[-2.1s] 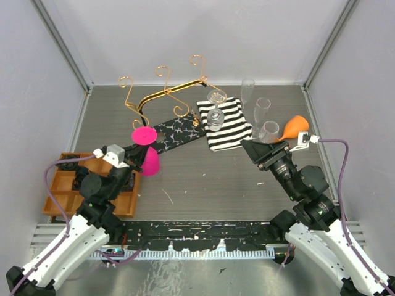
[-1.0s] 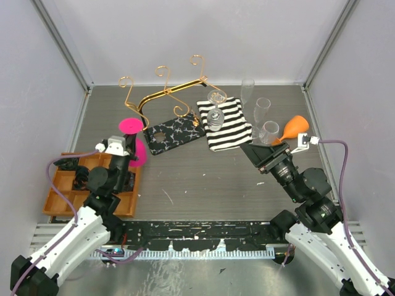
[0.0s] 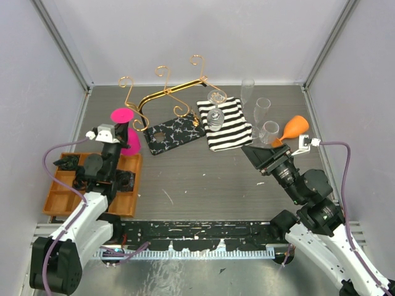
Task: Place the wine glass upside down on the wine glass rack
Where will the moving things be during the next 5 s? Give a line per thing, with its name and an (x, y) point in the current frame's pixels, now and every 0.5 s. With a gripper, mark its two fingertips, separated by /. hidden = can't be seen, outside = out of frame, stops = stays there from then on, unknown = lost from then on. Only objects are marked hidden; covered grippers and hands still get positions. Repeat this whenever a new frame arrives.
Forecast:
pink wine glass: (127, 134) (134, 134) (138, 132) (142, 131) (147, 132) (151, 134) (155, 136) (160, 138) (164, 140) (165, 141) (167, 142)
small clear wine glass: (215, 113) (215, 113) (216, 113) (217, 111) (219, 110) (221, 109) (222, 108) (223, 107) stops
robot's left gripper: (125, 120)/(125, 120) (133, 120)/(133, 120) (137, 119)/(137, 119) (141, 117)/(141, 117) (149, 121)/(149, 121) (153, 123)/(153, 123) (158, 126)/(158, 126) (165, 128)/(165, 128) (167, 129)/(168, 131) (170, 131)/(170, 133) (170, 131)/(171, 134)

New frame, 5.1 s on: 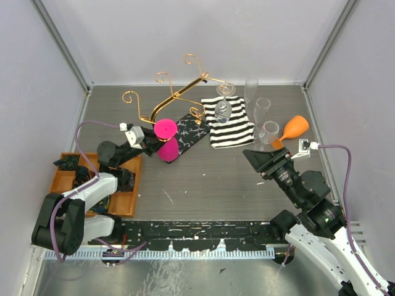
robot's left gripper: (170, 131)/(172, 135) (171, 133)/(172, 135) (171, 134)/(172, 136) (169, 137)/(170, 139) (163, 134)/(166, 139) (155, 132)/(164, 141) (141, 135)/(153, 143) (116, 143)/(134, 146) (103, 147)/(125, 144) (107, 166)/(130, 161) (112, 166)/(135, 162)
robot's right gripper: (243, 150)/(248, 154) (243, 151)/(248, 155) (244, 151)/(248, 155) (243, 151)/(248, 155) (243, 151)/(248, 155) (243, 152)/(248, 155) (245, 151)/(253, 153) (249, 149)/(265, 152) (241, 154)/(265, 152) (239, 158)/(262, 157) (238, 158)/(261, 158)

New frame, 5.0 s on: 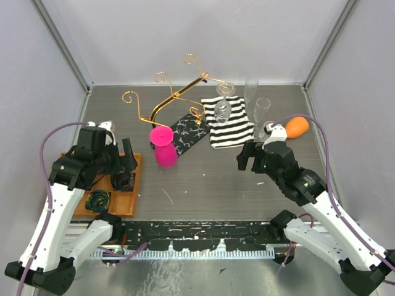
robot's left gripper: (113, 167)/(136, 163) (108, 138)/(131, 137) (183, 134)/(204, 146) (227, 153)/(245, 169) (252, 160)/(266, 176) (251, 156)/(265, 170) (255, 144)/(270, 158) (255, 140)/(269, 151) (256, 135)/(271, 144) (257, 141)/(272, 150) (262, 139)/(275, 147)
robot's right gripper: (238, 158)/(261, 158) (237, 157)/(259, 155) (250, 147)/(274, 147) (285, 140)/(309, 144) (288, 144)/(313, 148) (288, 149)/(311, 153) (282, 151)/(305, 155) (279, 152)/(301, 155) stops

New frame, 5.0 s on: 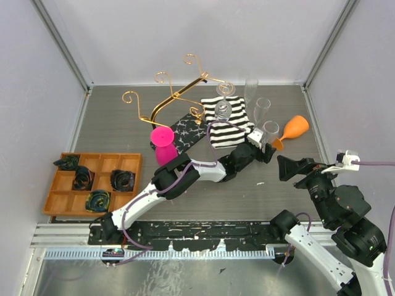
large clear wine glass: (267, 136) (268, 137) (269, 137) (269, 137) (267, 138) (265, 146) (257, 158) (249, 170) (241, 180) (231, 178) (215, 174)
robot's left gripper: (262, 139)/(275, 147) (265, 140)/(274, 145) (267, 143)/(271, 145) (268, 143)/(271, 144) (268, 144)/(269, 145) (266, 153)/(267, 154) (261, 167)/(261, 168) (249, 178)/(250, 179) (239, 185)/(240, 186) (232, 185)/(233, 186) (218, 178)/(219, 180)
robot's right gripper: (279, 155)/(301, 158) (279, 155)/(301, 158) (279, 156)/(301, 159) (279, 156)/(301, 159) (278, 156)/(300, 159) (277, 156)/(299, 160) (278, 157)/(301, 159) (274, 157)/(297, 158) (264, 164)/(286, 158) (255, 173)/(273, 159) (251, 170)/(267, 157)

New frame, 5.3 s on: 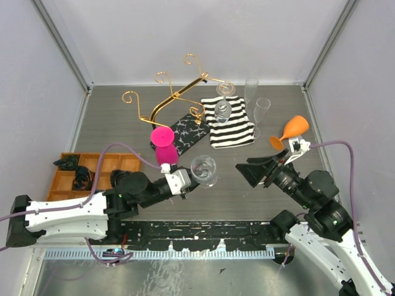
large clear wine glass: (205, 171) (211, 168) (218, 165) (224, 161) (225, 161) (223, 158) (222, 156) (233, 155) (248, 172) (240, 206) (237, 216)
robot's left gripper: (210, 172)/(211, 173) (219, 160)/(220, 162) (227, 154)/(228, 156) (230, 154)/(231, 156) (233, 153)/(234, 155) (232, 152)/(233, 154) (231, 148)/(237, 163) (227, 151)/(235, 173) (211, 154)/(219, 176) (195, 156)/(202, 177) (218, 171)/(219, 184)
robot's right gripper: (236, 164)/(247, 159) (232, 154)/(236, 153) (231, 151)/(232, 152) (231, 149)/(231, 149) (230, 149)/(230, 149) (231, 148)/(231, 148) (232, 146)/(232, 146) (251, 141)/(251, 141) (285, 144)/(285, 144) (258, 176)/(258, 175) (244, 189)/(244, 189)

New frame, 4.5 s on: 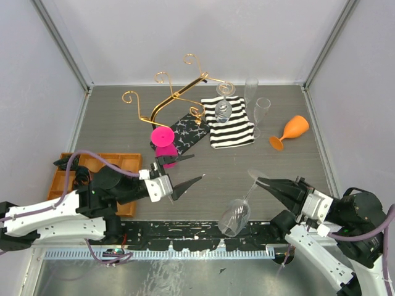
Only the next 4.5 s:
large clear wine glass: (239, 208) (237, 217) (234, 222) (231, 222) (229, 216) (229, 204) (228, 193) (231, 184) (233, 196) (235, 204)
robot's left gripper: (195, 157)/(202, 177) (220, 172)/(220, 184) (229, 177)/(228, 190) (236, 183)/(235, 191) (236, 187)/(235, 190) (232, 183)/(232, 185) (222, 164)/(222, 165) (224, 155)/(224, 155) (232, 168)/(232, 169) (236, 179)/(236, 179)
robot's right gripper: (257, 178)/(257, 178) (243, 190)/(243, 189) (239, 195)/(239, 194) (235, 193)/(235, 193) (234, 194)/(234, 193) (237, 199)/(238, 181) (245, 183)/(253, 164) (243, 169)/(252, 157) (246, 192)/(252, 173) (242, 187)/(243, 175)

